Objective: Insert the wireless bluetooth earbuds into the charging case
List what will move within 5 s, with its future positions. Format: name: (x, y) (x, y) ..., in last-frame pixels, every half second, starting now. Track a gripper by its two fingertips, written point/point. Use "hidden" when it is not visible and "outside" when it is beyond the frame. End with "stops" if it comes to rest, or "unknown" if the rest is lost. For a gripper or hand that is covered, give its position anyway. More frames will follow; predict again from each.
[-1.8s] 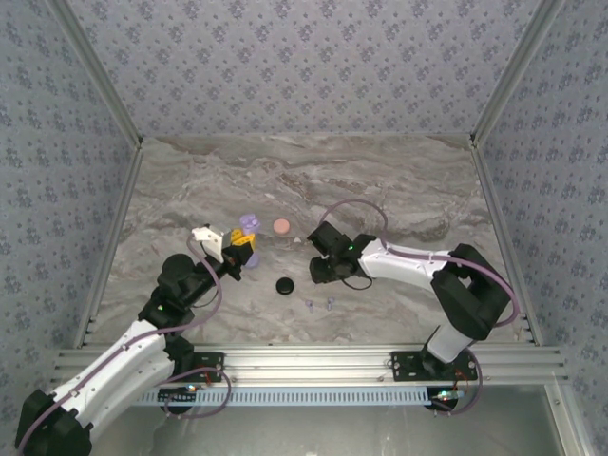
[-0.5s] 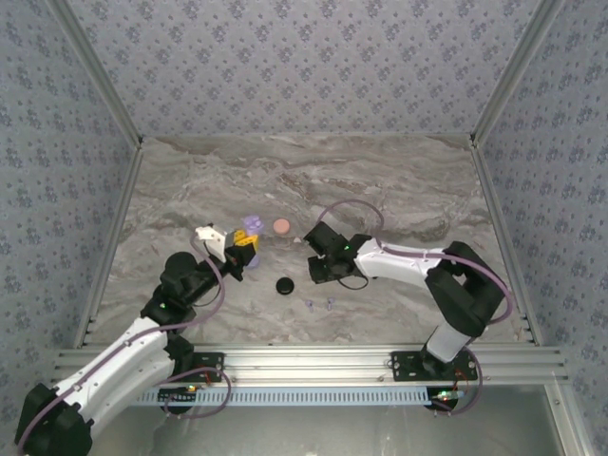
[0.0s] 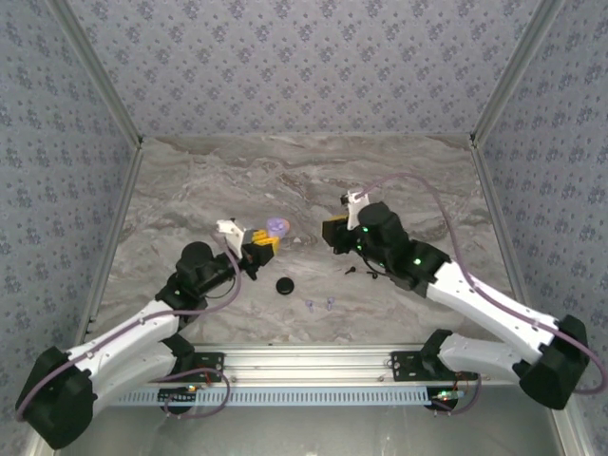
purple charging case: (276, 228) (312, 216) (312, 215) (313, 213) (313, 212) stops
robot's left gripper: (274, 236)/(277, 238) (310, 225)/(313, 228) (312, 222)/(314, 225) (313, 223)/(316, 226) (313, 223)/(315, 226) (313, 222)/(315, 225) stops
robot's right gripper: (324, 223)/(330, 222) (319, 205)/(325, 201) (319, 207)/(325, 204) (315, 209)/(321, 205) (317, 212)/(323, 208) (316, 215)/(323, 211) (307, 214)/(320, 205) (310, 197)/(333, 185) (327, 203)/(344, 195) (312, 209)/(328, 199) (323, 207)/(347, 193)

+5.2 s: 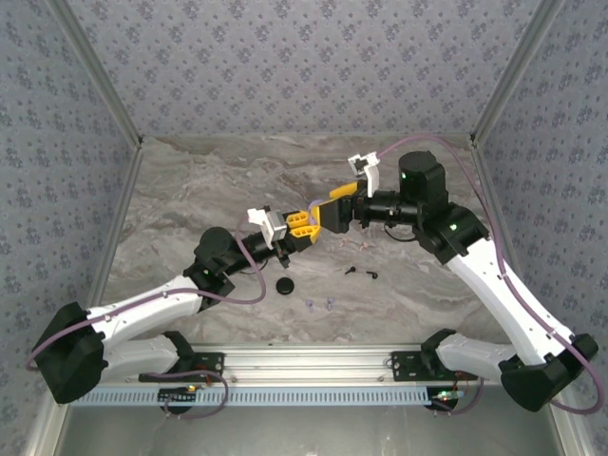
purple charging case: (316, 211) (318, 213) (326, 207) (316, 198) (324, 212) (322, 213) (322, 213) (322, 213) hidden hidden hidden
robot's left gripper: (317, 220)/(319, 224) (318, 219)/(320, 224) (322, 212)/(324, 216) (311, 204)/(314, 205) (321, 217)/(324, 217) (311, 218)/(324, 218) (284, 195)/(305, 200) (225, 217)/(254, 214) (210, 228)/(237, 222) (207, 236)/(234, 230) (204, 238)/(231, 230)
robot's right gripper: (313, 210)/(331, 196) (313, 215)/(323, 202) (338, 206)/(365, 195) (389, 223)/(426, 226) (398, 226)/(436, 231) (400, 231)/(438, 236) (392, 241)/(427, 243) (340, 241)/(373, 239) (286, 225)/(313, 219) (274, 230)/(297, 224) (273, 233)/(293, 226)

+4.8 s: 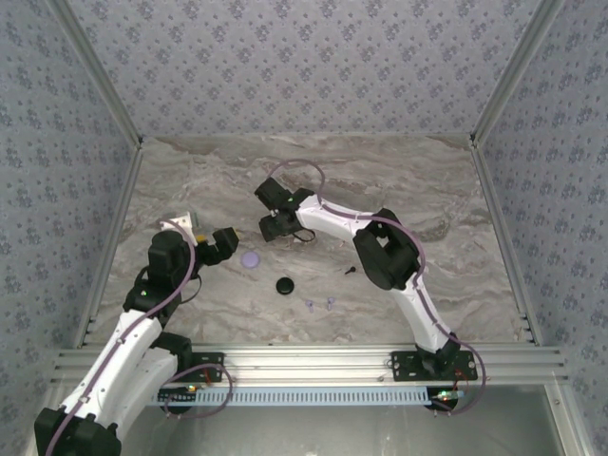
pink charging case: hidden hidden hidden (305, 228) (312, 235) (313, 238) hidden hidden hidden (317, 212) (317, 212)
robot's left gripper: (205, 238)/(232, 230) (204, 239)/(231, 231) (206, 239)/(233, 231) (240, 228)/(255, 224) (282, 230)/(290, 232) (304, 236)/(309, 238) (309, 238)/(312, 240) (312, 240)/(314, 242) (313, 233)/(315, 235) (315, 217)/(317, 221) (317, 214)/(319, 219)
robot's right gripper: (271, 232)/(291, 224) (275, 232)/(291, 225) (284, 232)/(296, 224) (306, 241)/(318, 228) (311, 246)/(321, 230) (310, 247)/(320, 231) (310, 246)/(320, 230) (309, 245)/(319, 229) (322, 242)/(347, 212) (335, 224)/(355, 203) (324, 217)/(339, 199)

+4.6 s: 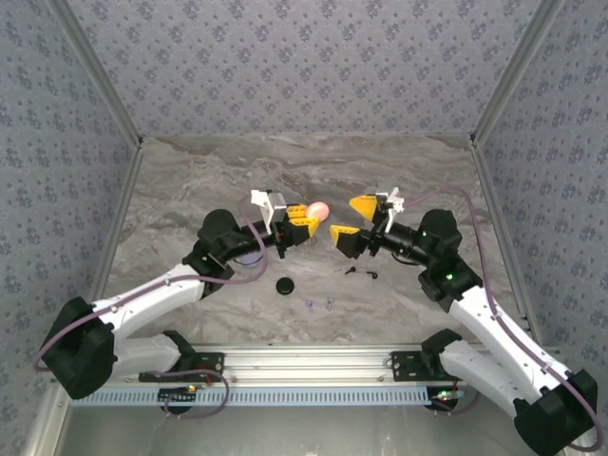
pink charging case: (317, 212) (316, 212) (315, 212) (314, 212) (306, 213) (298, 215) (298, 215) (298, 215) (298, 216) (300, 217) (315, 218)
robot's left gripper: (315, 214)/(318, 219) (317, 214)/(319, 219) (316, 214)/(318, 218) (313, 217)/(315, 222) (300, 220)/(302, 225) (297, 220)/(300, 225) (297, 221)/(300, 226) (297, 221)/(300, 226) (297, 222)/(300, 227) (297, 222)/(300, 227) (313, 225)/(315, 229)
robot's right gripper: (332, 227)/(350, 204) (325, 214)/(339, 197) (325, 201)/(339, 188) (336, 200)/(352, 189) (364, 226)/(383, 228) (365, 241)/(381, 244) (358, 239)/(372, 241) (358, 241)/(369, 243) (360, 242)/(367, 243) (356, 234)/(363, 235) (354, 199)/(361, 199)

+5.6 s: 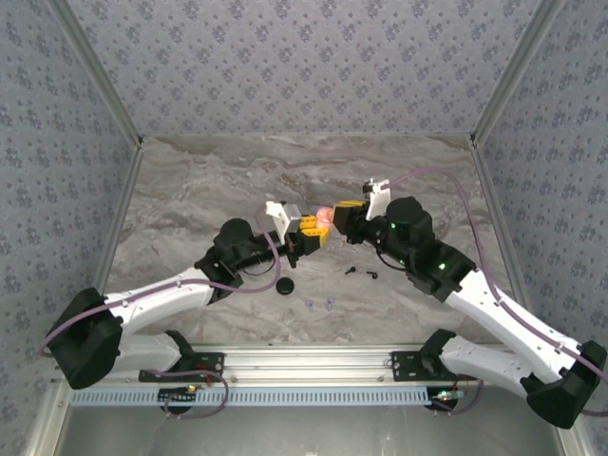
pink charging case: (325, 219) (325, 219) (325, 219) (325, 219) (320, 216) (307, 211) (293, 208) (288, 208) stops
pink earbud: hidden hidden hidden hidden hidden (312, 211) (298, 208) (294, 209) stops
robot's left gripper: (325, 225)/(327, 229) (325, 225)/(328, 229) (325, 225)/(328, 230) (325, 225)/(328, 230) (325, 224)/(327, 228) (306, 217)/(309, 222) (290, 212)/(294, 217) (289, 214)/(292, 220) (286, 216)/(290, 221) stops
robot's right gripper: (334, 207)/(341, 205) (331, 208)/(337, 206) (331, 210)/(338, 208) (330, 212)/(338, 210) (336, 209)/(354, 204) (350, 207)/(368, 206) (349, 237)/(366, 238) (343, 245)/(356, 247) (338, 237)/(348, 239) (340, 239)/(347, 240) (343, 233)/(349, 233)

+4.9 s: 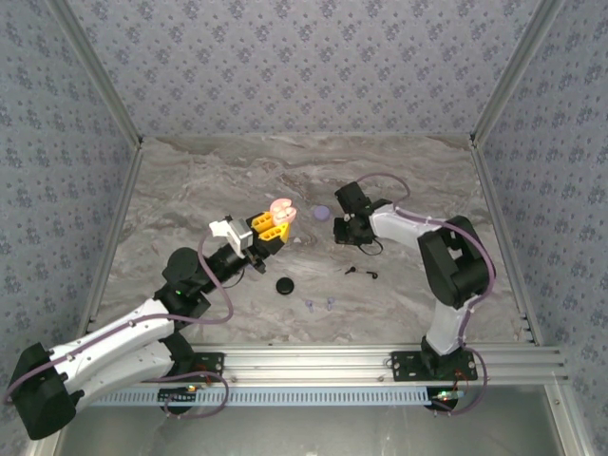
pink charging case: (282, 212) (302, 217) (319, 214) stops
pink earbud: (288, 212) (307, 218) (323, 216) hidden hidden hidden hidden hidden (318, 214) (320, 213) hidden
pink earbud: hidden hidden (330, 209) (324, 208) (320, 208) (318, 209) (317, 209) (316, 210) (315, 212) (315, 212) hidden
robot's left gripper: (283, 217)/(287, 222) (301, 222)/(304, 227) (319, 220)/(322, 224) stops
robot's right gripper: (341, 237)/(347, 238) (349, 204)/(355, 204) (333, 208)/(338, 204) (321, 210)/(326, 206) (320, 207)/(325, 203) (318, 208)/(324, 204) (317, 210)/(323, 205) (314, 210)/(326, 201) (330, 208)/(351, 199) (308, 221)/(319, 209) (310, 223)/(321, 208)

